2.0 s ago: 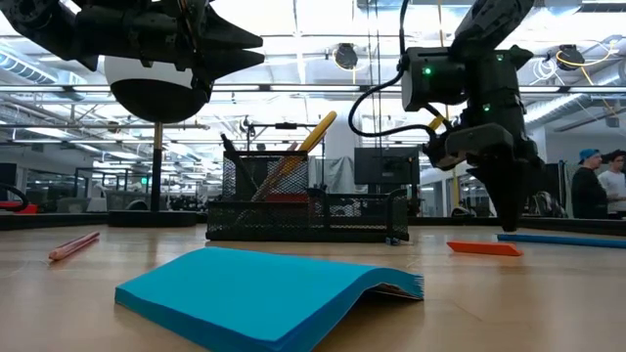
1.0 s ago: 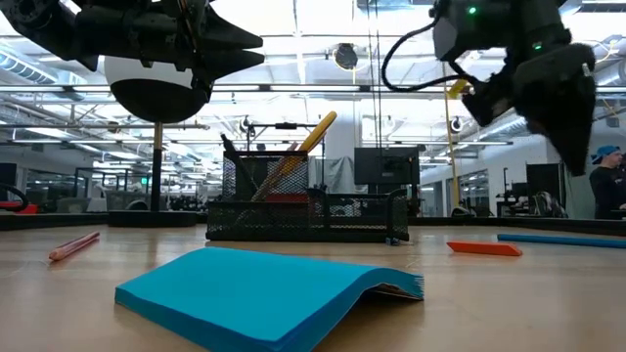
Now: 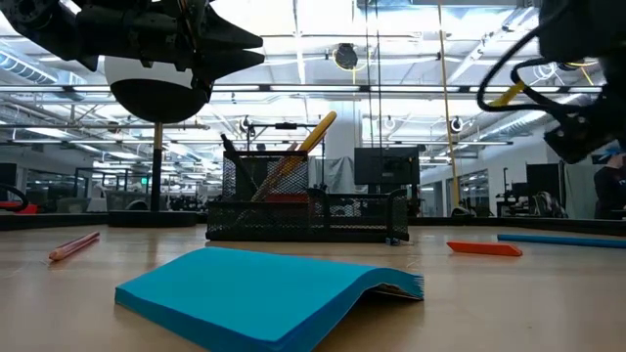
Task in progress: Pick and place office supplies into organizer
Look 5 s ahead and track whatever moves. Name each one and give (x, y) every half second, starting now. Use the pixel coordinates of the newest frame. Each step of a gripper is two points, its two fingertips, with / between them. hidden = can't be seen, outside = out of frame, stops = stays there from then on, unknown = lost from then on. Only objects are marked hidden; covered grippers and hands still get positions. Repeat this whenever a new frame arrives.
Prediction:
blue pen: (573, 241) (574, 241) (573, 240) (560, 231) (534, 211) (509, 192) (471, 159) (433, 127) (393, 79) (369, 36) (353, 9)
robot's left gripper: (264, 55)/(263, 42) (264, 55)/(263, 42) (264, 55)/(263, 42) (264, 55)/(263, 42) (264, 55)/(263, 42) (264, 55)/(263, 42) (264, 55)/(263, 42) (264, 55)/(263, 42) (264, 50)/(263, 35) (261, 23)/(259, 5) (286, 1)/outside
robot's right gripper: outside outside outside outside outside (589, 168)/(589, 168) (544, 133)/(544, 134) (493, 114)/(493, 114) (427, 75)/(427, 75) (398, 41)/(398, 41) (370, 18)/(370, 18)

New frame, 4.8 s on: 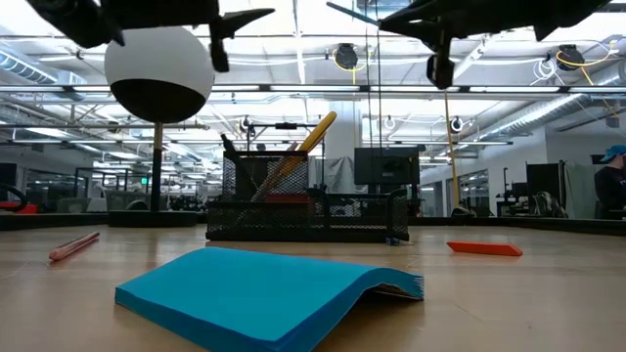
blue pen: (356, 15) (349, 1) hidden hidden (340, 1) (326, 3) (317, 4) (317, 4) (318, 5) (318, 5) (307, 8)
robot's left gripper: (271, 7)/outside (308, 12)/outside (320, 11)/outside (319, 15)/outside (319, 13)/outside (319, 13)/outside (317, 5)/outside outside outside stops
robot's right gripper: (378, 24)/(378, 24) (367, 9)/(367, 9) (367, 4)/(367, 4) (367, 4)/(367, 4) (357, 10)/(357, 10) (338, 17)/(338, 17) (336, 16)/(336, 16) (336, 16)/(336, 16) (336, 20)/(336, 20) (337, 10)/(336, 33) (357, 7)/(356, 32)

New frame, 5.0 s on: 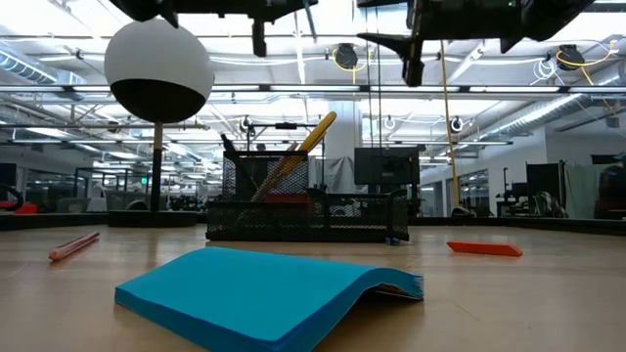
blue pen: (307, 8) (293, 36) (279, 68) (253, 107) (247, 114) (247, 114) (245, 163) (245, 176) stops
robot's left gripper: outside (305, 5)/(305, 5) (292, 34)/(292, 34) (268, 78)/(268, 78) (264, 88)/(264, 88) (265, 87)/(265, 87) (265, 91)/(265, 85) (274, 70)/(274, 53) (306, 15)/outside (288, 4)/outside (222, 41)/(240, 22)
robot's right gripper: (357, 7)/(356, 32) (365, 9)/(365, 33) (365, 9)/(365, 33) (365, 14)/(366, 37) (364, 21)/(366, 44) (364, 21)/(366, 44) (364, 24)/(367, 46) (364, 24)/(367, 46) (364, 24)/(367, 46) (365, 24)/(367, 46) (366, 14)/(366, 38)

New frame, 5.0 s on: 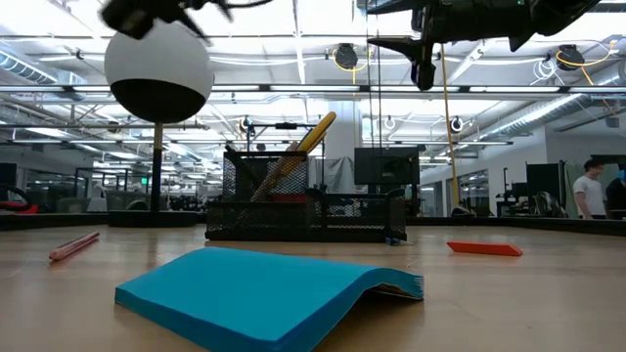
red pen: (75, 245) (75, 245) (75, 245) (75, 245) (75, 245) (75, 245) (75, 245) (75, 245) (68, 246) (54, 247) (58, 241)
robot's left gripper: (222, 41)/(240, 22) (140, 76)/(167, 65) (107, 137)/(139, 136) (101, 158)/(137, 158) (98, 222)/(138, 217) (70, 224)/(110, 222) (74, 260)/(114, 257) (64, 260)/(105, 257) (68, 260)/(78, 259) (76, 257)/(77, 257) (103, 232)/(103, 232)
robot's right gripper: (366, 14)/(366, 38) (370, 30)/(372, 54) (371, 29)/(371, 52) (374, 21)/(373, 46) stops

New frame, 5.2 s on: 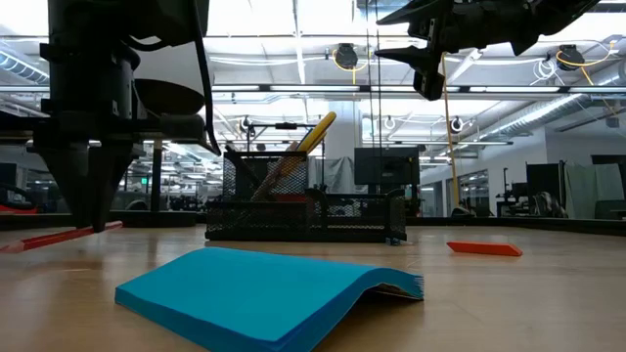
red pen: (62, 237) (129, 156) (205, 66) (277, 2) hidden hidden hidden hidden hidden hidden hidden
robot's left gripper: (101, 231)/(101, 231) (153, 159)/(153, 159) (214, 69)/(214, 69) (276, 3)/(276, 3) outside outside outside outside outside outside outside
robot's right gripper: (374, 24)/(374, 49) (373, 17)/(372, 43) outside/(369, 14) outside/(367, 3) outside outside/(316, 6) outside/(297, 8) outside outside outside outside

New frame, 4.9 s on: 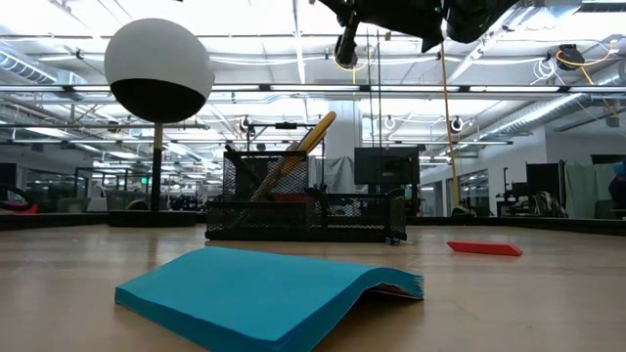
red pen: hidden (305, 22) (292, 62) (283, 96) (281, 125) (287, 141) (289, 147) (288, 152) stops
black mesh desk organizer: (305, 202) (305, 202) (305, 202) (305, 202) (307, 202) (316, 202) stops
robot's right gripper: outside (300, 5)/(300, 6) (284, 30)/(284, 32) (277, 58)/(277, 59) (269, 95)/(269, 95) (274, 110)/(274, 111) (273, 109)/(273, 115) (278, 80)/(278, 95) (301, 35)/(301, 53) outside/(336, 19) (379, 3)/(369, 30)

